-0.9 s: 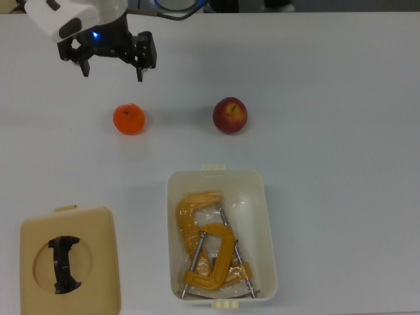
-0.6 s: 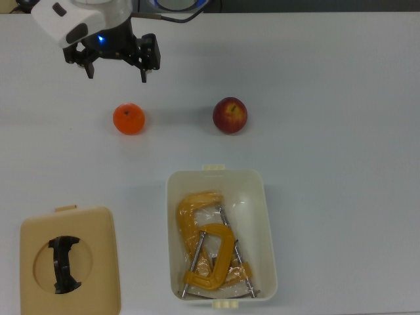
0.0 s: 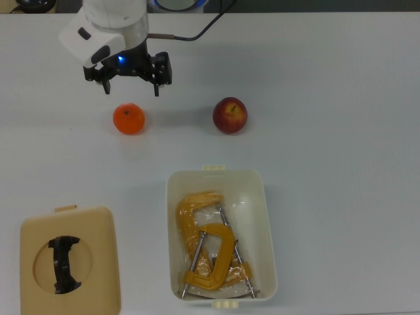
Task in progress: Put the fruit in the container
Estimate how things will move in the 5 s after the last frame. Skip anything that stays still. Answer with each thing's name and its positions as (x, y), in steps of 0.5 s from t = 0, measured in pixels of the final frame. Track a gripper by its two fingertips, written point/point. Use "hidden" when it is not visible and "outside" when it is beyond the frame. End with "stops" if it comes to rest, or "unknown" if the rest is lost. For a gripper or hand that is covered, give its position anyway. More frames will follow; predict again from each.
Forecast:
orange: (129, 119) (129, 119) (129, 119) (126, 119) (122, 119) (129, 119) (174, 145) (192, 196) (190, 211) stops
gripper: (112, 91)/(157, 93) (125, 98)/(166, 101) (116, 105)/(156, 109) (104, 114)/(142, 119) (107, 117)/(140, 122) (106, 116)/(140, 126) (163, 135)/(197, 149) (184, 166)/(219, 188) (198, 139)/(241, 156) (220, 110)/(259, 116) (220, 109)/(256, 113)

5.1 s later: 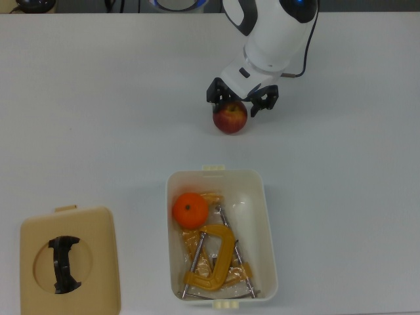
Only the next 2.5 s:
red apple: (230, 116) (228, 116) (221, 131) (206, 166) (237, 233) (242, 237)
gripper: (218, 110)/(253, 114) (213, 113)/(244, 118) (204, 125)/(242, 136) (193, 156)/(228, 176) (188, 165)/(226, 189) (176, 129)/(219, 141)

